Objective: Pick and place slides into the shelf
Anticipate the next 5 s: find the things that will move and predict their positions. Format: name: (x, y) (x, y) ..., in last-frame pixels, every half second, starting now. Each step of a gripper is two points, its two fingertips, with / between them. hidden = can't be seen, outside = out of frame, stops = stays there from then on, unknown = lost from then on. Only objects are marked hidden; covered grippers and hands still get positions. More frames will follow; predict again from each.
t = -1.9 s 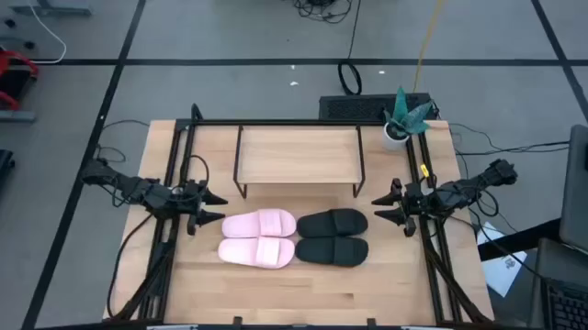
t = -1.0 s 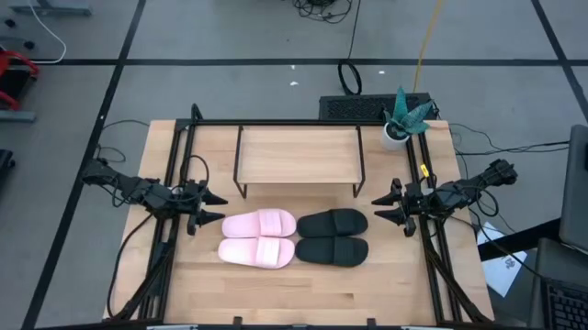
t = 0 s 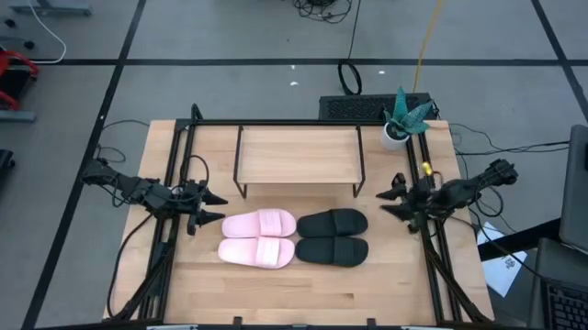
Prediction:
robot's left gripper: (228, 205)/(226, 217) (228, 195)/(227, 207) (218, 191)/(208, 201) (250, 200)/(245, 221) (312, 213)/(308, 229) (336, 234)/(329, 245) (340, 228)/(335, 234) (340, 223)/(335, 229) (341, 224)/(335, 229) (341, 222)/(337, 225) (342, 209)/(342, 209)
robot's right gripper: (381, 205)/(378, 196) (410, 184)/(403, 175) (408, 174)/(404, 161) (406, 171)/(403, 156) (409, 170)/(404, 156) (426, 165)/(421, 151) (426, 164)/(421, 150) (426, 165)/(420, 151) (425, 165)/(420, 151) stops

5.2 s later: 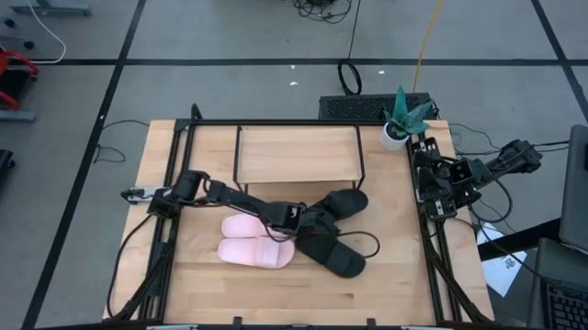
black slide sandal: (336, 208) (331, 197) (281, 137) (264, 113) (260, 122) (257, 132) (255, 138) (259, 141) (259, 146) (256, 148) (252, 150)
robot's left gripper: (341, 204)/(341, 204) (338, 201)/(338, 201) (276, 129)/(276, 129) (265, 104)/(265, 104) (268, 117)/(268, 117) (255, 126)/(255, 126) (253, 126)/(253, 126) (256, 128)/(256, 128) (257, 134)/(257, 134) (255, 136)/(255, 136) (251, 136)/(251, 136)

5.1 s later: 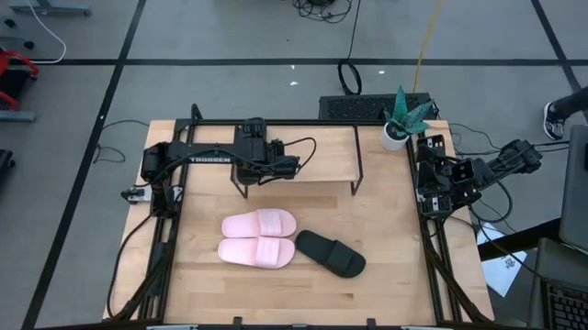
robot's left gripper: (252, 138)/(252, 138) (252, 140)/(252, 142) (252, 140)/(253, 148) (255, 138)/(257, 151) (272, 166)/(270, 183) (299, 213)/(294, 231) (315, 239)/(316, 254) (321, 251)/(326, 264) (326, 240)/(330, 256) (312, 229)/(315, 245) (267, 202)/(274, 218)
robot's right gripper: (422, 160)/(420, 146) (422, 160)/(420, 146) (422, 160)/(420, 146) (422, 160)/(420, 146) (422, 160)/(420, 146) (421, 161)/(418, 147) (437, 158)/(433, 143) (436, 158)/(433, 143) (434, 159)/(430, 145) (417, 177)/(413, 162) (378, 236)/(373, 221)

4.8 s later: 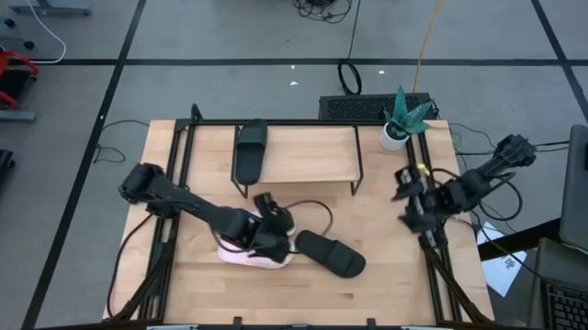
black slide sandal: (332, 254) (332, 254) (332, 254) (332, 254) (332, 254) (332, 254) (332, 254) (332, 254) (337, 252) (319, 215) (310, 174)
robot's left gripper: (283, 209)/(289, 224) (252, 193)/(261, 209) (253, 204)/(263, 219) (309, 250)/(315, 264) (324, 249)/(333, 259) (327, 250)/(335, 259) (329, 250)/(338, 259) (333, 259)/(341, 267) (344, 262)/(344, 262) (327, 226)/(327, 227) (318, 177)/(318, 177)
robot's right gripper: (398, 216)/(392, 201) (354, 257)/(349, 243) (345, 270)/(341, 258) (352, 225)/(356, 214) (368, 207)/(375, 197) (370, 198)/(378, 186) (375, 192)/(384, 179) (376, 193)/(384, 180) (376, 193)/(384, 180) (387, 200)/(396, 186) (385, 207)/(392, 192)

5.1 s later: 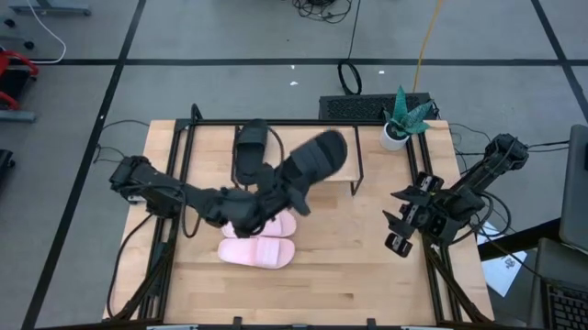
black slide sandal: (311, 164) (311, 119) (314, 114) (320, 129) (318, 136) (319, 143) (319, 144) (320, 145) (324, 142) (325, 145) (318, 189)
robot's left gripper: (318, 167)/(318, 167) (314, 123)/(314, 123) (316, 121)/(316, 121) (325, 135)/(325, 135) (325, 142)/(325, 142) (326, 150)/(326, 150) (330, 156)/(330, 156) (332, 161)/(334, 164) (334, 179)/(337, 182) (334, 222)/(333, 229) (293, 216)/(293, 223)
robot's right gripper: (384, 211)/(391, 196) (365, 201)/(371, 186) (358, 174)/(358, 163) (357, 143)/(356, 134) (348, 139)/(347, 130) (345, 138)/(345, 127) (344, 132)/(344, 131) (346, 131)/(346, 129) (358, 122)/(359, 121) (354, 126)/(355, 125) (333, 167)/(333, 166)

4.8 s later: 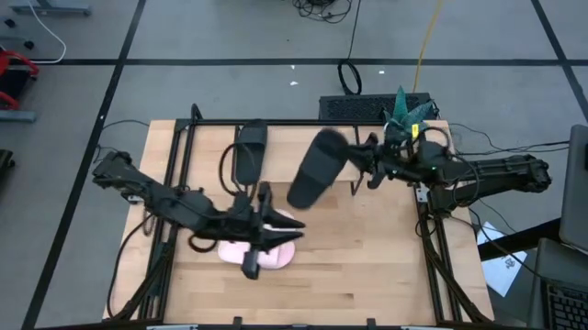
black slide sandal: (319, 168) (317, 214) (313, 233) (304, 235) (305, 238) stops
robot's left gripper: (307, 225)/(306, 232) (295, 215)/(294, 221) (289, 219)/(288, 224) (296, 228)/(295, 231) (296, 216)/(295, 220) (295, 212)/(295, 216) (296, 203)/(296, 209) (294, 210)/(295, 217) (294, 218)/(295, 223) (294, 224)/(294, 229) (297, 228)/(297, 231)
robot's right gripper: (339, 149)/(339, 147) (323, 188)/(323, 187) (316, 200)/(315, 199) (307, 203)/(306, 202) (307, 205)/(306, 204) (307, 207)/(307, 206) (308, 207)/(307, 206) (308, 208)/(307, 207) (308, 206)/(307, 205) (307, 202)/(306, 201) (306, 200)/(306, 200)

